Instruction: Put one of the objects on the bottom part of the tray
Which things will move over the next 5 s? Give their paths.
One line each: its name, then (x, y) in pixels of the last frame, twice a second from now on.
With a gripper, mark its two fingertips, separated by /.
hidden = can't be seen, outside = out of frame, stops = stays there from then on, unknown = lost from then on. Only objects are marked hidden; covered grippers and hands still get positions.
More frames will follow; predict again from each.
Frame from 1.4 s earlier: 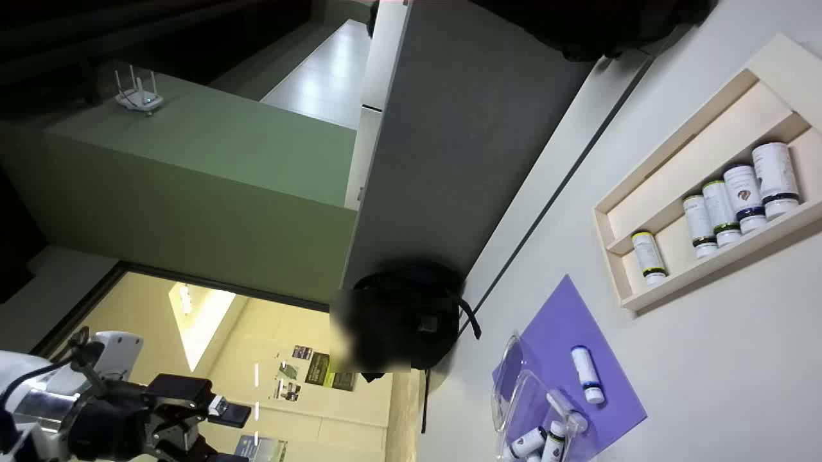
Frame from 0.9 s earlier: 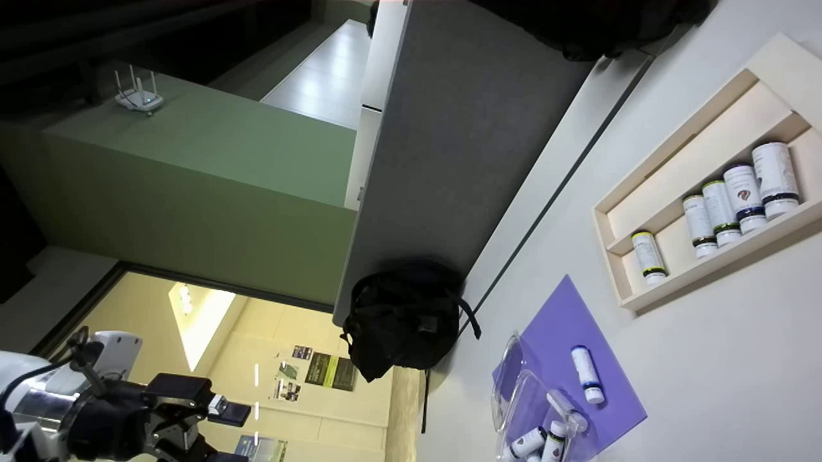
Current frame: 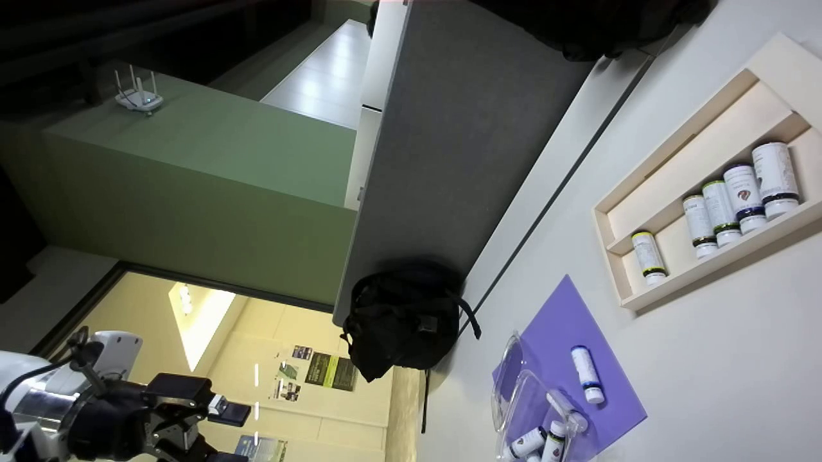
gripper: (246, 414)/outside (246, 414)/outside (246, 414)/outside (246, 414)/outside (314, 360)/(305, 401) (360, 341)/(346, 379) (383, 321)/(369, 357) (491, 291)/(473, 323) (541, 329)/(514, 354) (545, 310)/(523, 339) (564, 304)/(540, 331)

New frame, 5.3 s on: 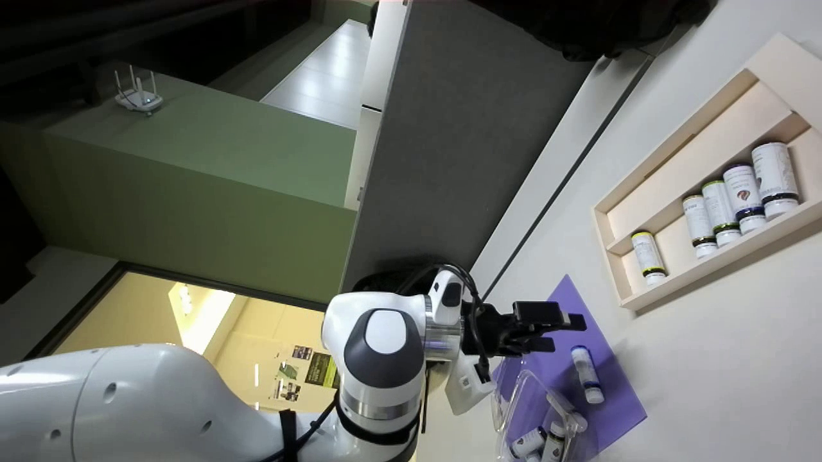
white paint bottle with blue band: (587, 375) (587, 375) (592, 368) (589, 339) (575, 294) (586, 277) (633, 257) (648, 244) (650, 235) (658, 236) (671, 239)
gripper: (579, 321)/(552, 343) (596, 339)/(566, 357) (602, 342)/(583, 352) (595, 319)/(581, 327) (579, 259)/(565, 270) (590, 255)/(576, 265) (644, 228)/(625, 240) (654, 201)/(633, 216) (657, 201)/(636, 216) (664, 206)/(643, 221) (677, 211)/(655, 227)

